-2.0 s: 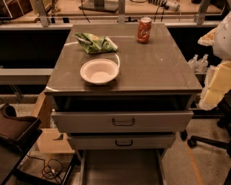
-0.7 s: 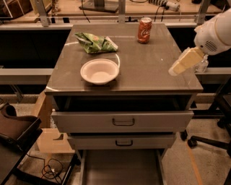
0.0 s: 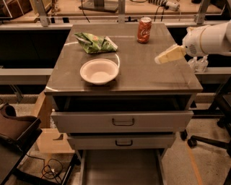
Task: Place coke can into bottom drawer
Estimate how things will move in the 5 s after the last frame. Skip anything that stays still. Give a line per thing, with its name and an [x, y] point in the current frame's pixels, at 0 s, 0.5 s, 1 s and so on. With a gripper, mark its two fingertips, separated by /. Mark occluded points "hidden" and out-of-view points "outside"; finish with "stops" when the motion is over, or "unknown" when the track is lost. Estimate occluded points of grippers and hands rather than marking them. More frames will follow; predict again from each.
robot gripper with yellow fingers: [157, 61]/[188, 29] [151, 54]/[183, 27] [148, 53]/[180, 27] [143, 47]/[174, 26] [140, 44]/[170, 25] [138, 41]/[167, 23] [137, 38]/[165, 21] [136, 36]/[163, 19] [134, 35]/[161, 19] [132, 33]/[158, 19] [132, 31]/[152, 21]

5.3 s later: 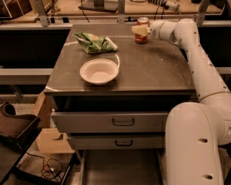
red coke can: [142, 30] [140, 30] [139, 30] [141, 30] [147, 27] [160, 20] [174, 18] [189, 23] [202, 38] [211, 60] [218, 83]
robot gripper with yellow fingers: [132, 29]/[148, 22] [133, 29]/[143, 23] [133, 29]/[142, 23] [134, 28]/[143, 23] [140, 26]/[149, 20] [153, 18]/[162, 12] [166, 16]/[174, 10] [179, 20]/[187, 13] [192, 35]/[200, 26] [201, 56]/[209, 46] [208, 79]/[217, 68]

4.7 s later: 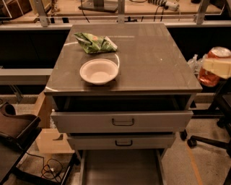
red coke can: [214, 67] [218, 89] [217, 98] [218, 106] [220, 132] [218, 153] [210, 163] [193, 169] [176, 175] [160, 179] [144, 183]
robot gripper with yellow fingers: [204, 64]/[212, 53] [209, 86]/[218, 74] [209, 94]/[218, 83] [210, 104]/[219, 92] [212, 132]/[220, 119] [209, 156]/[217, 141] [202, 167]/[210, 149] [186, 174]/[193, 157] [169, 182]/[175, 165] [154, 183]/[159, 169] [138, 184]/[142, 174]

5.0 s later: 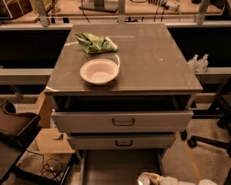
red coke can: [144, 183] [139, 182] [132, 181] [125, 180] [119, 181] [114, 183] [112, 184] hidden hidden hidden [111, 184]
robot gripper with yellow fingers: [138, 184]/[142, 174] [134, 184]/[138, 174] [128, 184]/[131, 173] [122, 184]/[125, 172] [115, 184]/[118, 174] [111, 184]/[113, 178] [108, 184]/[110, 182] outside outside outside [108, 184]/[111, 178]

